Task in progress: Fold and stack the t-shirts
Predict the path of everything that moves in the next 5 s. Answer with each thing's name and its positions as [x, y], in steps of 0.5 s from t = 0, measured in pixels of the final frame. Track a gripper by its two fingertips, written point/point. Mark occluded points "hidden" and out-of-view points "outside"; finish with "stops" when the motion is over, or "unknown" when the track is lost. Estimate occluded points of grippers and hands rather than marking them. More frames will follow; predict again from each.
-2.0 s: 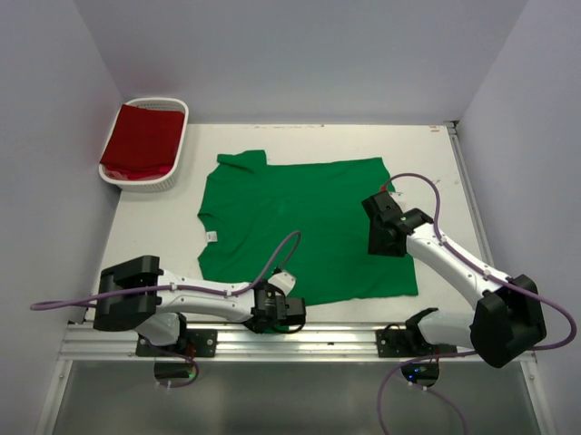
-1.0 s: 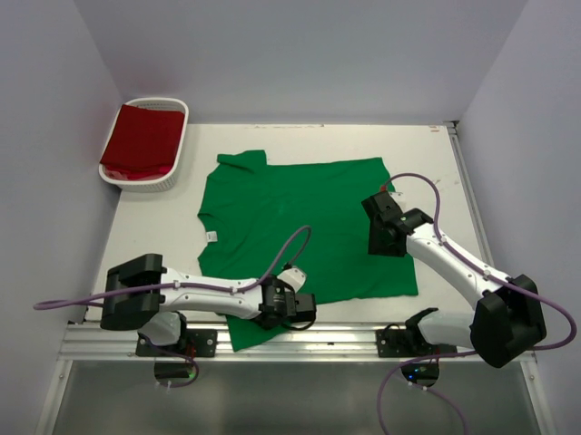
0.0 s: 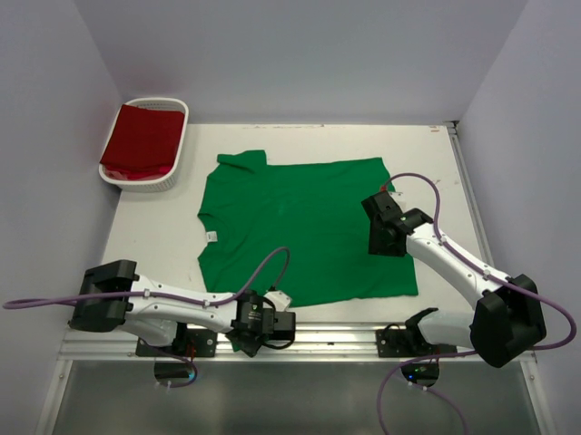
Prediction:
green t-shirt: [300, 236] [300, 236] [300, 235] [300, 235] [300, 235] [300, 235] [300, 235] [300, 234] [300, 234] [302, 227] [303, 220]
robot's left gripper: [239, 342]/[248, 349] [235, 345]/[245, 353] [247, 340]/[247, 340] [246, 324]/[246, 324] [247, 323]/[247, 323] [249, 324]/[249, 324] [249, 324]/[249, 324] [250, 325]/[250, 325] [246, 319]/[246, 319] [236, 276]/[236, 276] [233, 247]/[233, 247]
robot's right gripper: [377, 251]/[390, 252] [377, 251]/[390, 252] [378, 250]/[395, 252] [399, 248]/[427, 262] [402, 263]/[419, 279] [404, 266]/[414, 280] [404, 274]/[415, 288] [406, 289]/[411, 296] [405, 284]/[405, 284] [400, 257]/[400, 257] [394, 240]/[394, 240]

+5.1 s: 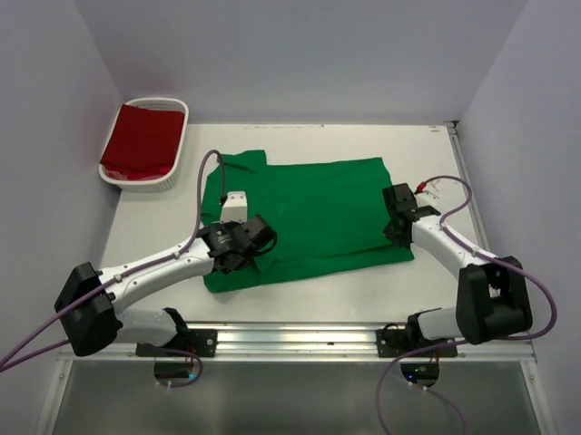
robot's left gripper: [230, 243]/[230, 243] [229, 234]/[229, 234] [230, 225]/[230, 225] [232, 222]/[232, 222] [213, 220]/[245, 217] [238, 228]/[238, 228] [242, 240]/[242, 240] [254, 225]/[254, 225] [254, 205]/[254, 205] [240, 166]/[248, 162] [215, 138]/[233, 129]
robot's right gripper: [396, 239]/[396, 239] [402, 234]/[402, 234] [402, 231]/[402, 231] [401, 230]/[401, 230] [392, 217]/[409, 229] [396, 207]/[396, 207] [390, 218]/[390, 218] [390, 219]/[390, 219] [390, 220]/[390, 220] [381, 200]/[392, 204] [368, 202]/[383, 207]

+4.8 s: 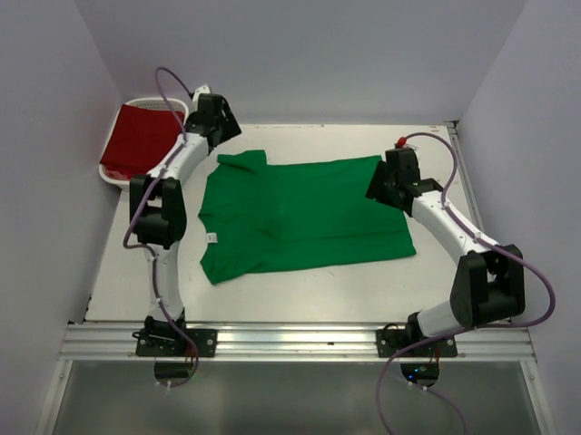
robot's left gripper: [218, 139]/[237, 129] [215, 155]/[231, 147] [221, 157]/[228, 154] [230, 154]/[231, 154] [232, 145]/[232, 145] [233, 173]/[233, 173] stops
robot's right gripper: [370, 193]/[385, 198] [368, 205]/[383, 209] [368, 207]/[383, 212] [368, 208]/[383, 212] [368, 205]/[382, 209] [367, 179]/[392, 188] [375, 152]/[395, 162] [375, 154]/[388, 159] [381, 158]/[382, 158] [377, 156]/[387, 159] [382, 153]/[387, 155]

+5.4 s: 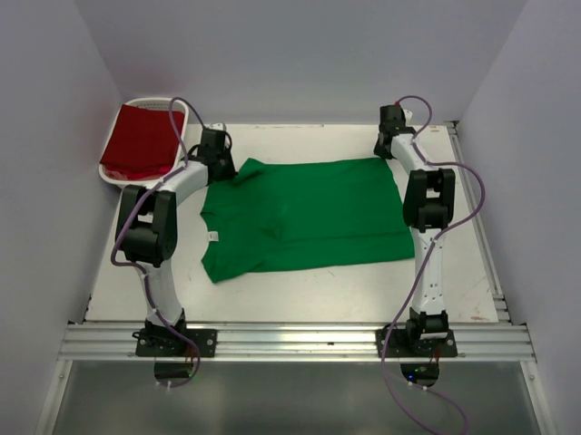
green t-shirt: [305, 217] [306, 217] [308, 217] [309, 224] [309, 227] [309, 230] stops
robot's left gripper: [233, 174]/[233, 174] [232, 166]/[233, 166] [228, 162]/[228, 162] [226, 174]/[226, 174] [220, 182]/[220, 182] [218, 205]/[218, 205] [216, 222]/[217, 221] [217, 225]/[218, 225] [218, 227]/[220, 226] [206, 203]/[231, 193] [234, 209]/[234, 209]
robot's right gripper: [385, 155]/[385, 155] [392, 157]/[392, 157] [397, 154]/[397, 154] [401, 176]/[401, 176] [408, 182]/[408, 182] [410, 196]/[410, 196] [410, 207]/[410, 207] [409, 209]/[409, 209] [407, 212]/[409, 213] [398, 188]/[405, 191] [381, 194]/[381, 194]

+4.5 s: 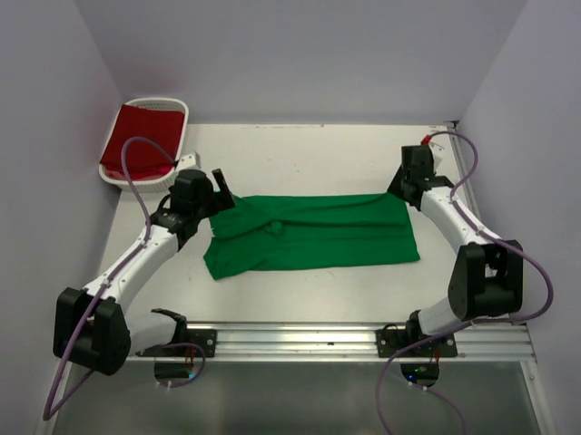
green t-shirt: [310, 232] [310, 232] [310, 232] [310, 232] [310, 232] [310, 231] [310, 231] [310, 231] [312, 227] [308, 222] [304, 220]
robot's left gripper: [204, 206]/[232, 195] [234, 209]/[234, 209] [245, 205]/[245, 205] [245, 210]/[245, 210] [245, 213]/[245, 213] [244, 217]/[244, 217] [242, 222]/[242, 222] [250, 232]/[250, 232] [257, 235]/[257, 235] [254, 202]/[254, 202] [269, 176]/[269, 176]
robot's right gripper: [397, 189]/[409, 195] [381, 194]/[381, 194] [320, 209]/[320, 209] [291, 221]/[291, 221] [276, 228]/[276, 228] [276, 230]/[276, 230] [292, 208]/[292, 208] [357, 200]/[357, 200] [361, 212]/[361, 212] [360, 220]/[360, 220] [325, 245]/[325, 245]

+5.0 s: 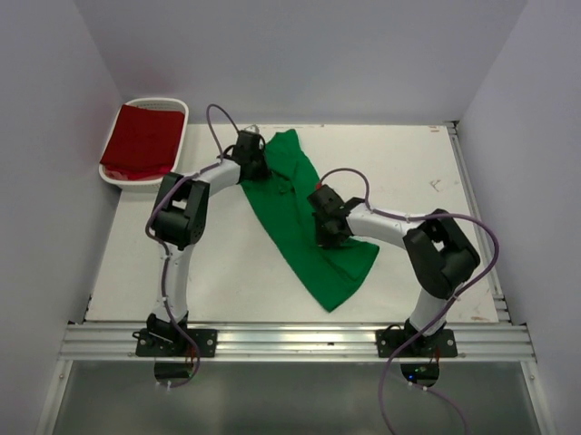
green t-shirt: [304, 220] [294, 231] stops
robot's left gripper: [270, 175]/[270, 175] [283, 169]/[283, 169] [281, 173]/[281, 173] [259, 162]/[273, 159] [252, 191]/[266, 188] [251, 192]/[265, 189] stops
robot's right gripper: [323, 247]/[323, 247] [306, 270]/[306, 270] [310, 278]/[312, 278] [294, 258]/[306, 255] [285, 298]/[296, 294] [287, 309]/[296, 306] [292, 314]/[297, 312] [290, 316]/[298, 313] [289, 316]/[297, 312] [295, 312]/[295, 312] [293, 309]/[293, 309]

